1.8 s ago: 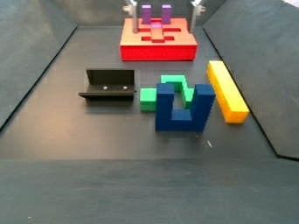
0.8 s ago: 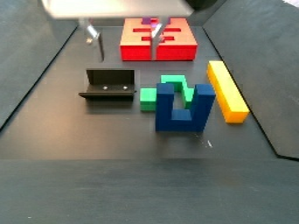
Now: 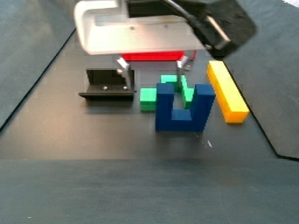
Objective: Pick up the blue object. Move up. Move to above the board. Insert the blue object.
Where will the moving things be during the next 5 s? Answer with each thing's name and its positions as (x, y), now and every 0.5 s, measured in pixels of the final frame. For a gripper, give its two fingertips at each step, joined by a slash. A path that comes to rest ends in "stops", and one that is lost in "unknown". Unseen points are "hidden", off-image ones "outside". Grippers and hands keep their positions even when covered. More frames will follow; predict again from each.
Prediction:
blue U-shaped block: (184, 108) (184, 108) (184, 108) (184, 108) (184, 108) (182, 107) (184, 105) (186, 108) (188, 104) (195, 73) (202, 21)
gripper: (131, 85)/(176, 84) (137, 90)/(181, 90) (137, 96)/(180, 96) (138, 97)/(181, 97) (139, 100)/(182, 100) (151, 100)/(170, 100) (153, 97)/(173, 97) (154, 99)/(174, 99) (155, 103)/(174, 103) (155, 70)/(178, 70) outside

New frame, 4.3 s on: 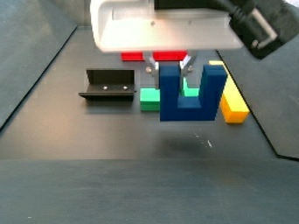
blue U-shaped block: (192, 94) (199, 42) (206, 0) hidden hidden hidden hidden hidden hidden (152, 4) (152, 13)
gripper: (156, 86)/(177, 86) (160, 15)/(189, 15) outside outside outside outside outside outside outside outside/(145, 1) (133, 7)/(146, 9)

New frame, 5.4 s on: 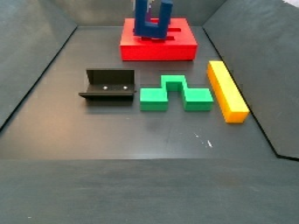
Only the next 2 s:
blue U-shaped block: (152, 19) (156, 22) (156, 20) (158, 22) (161, 23)
gripper: (133, 9)/(146, 11) (136, 11)/(149, 13) (136, 10)/(149, 12) (138, 13)/(150, 14) (142, 14)/(154, 15)

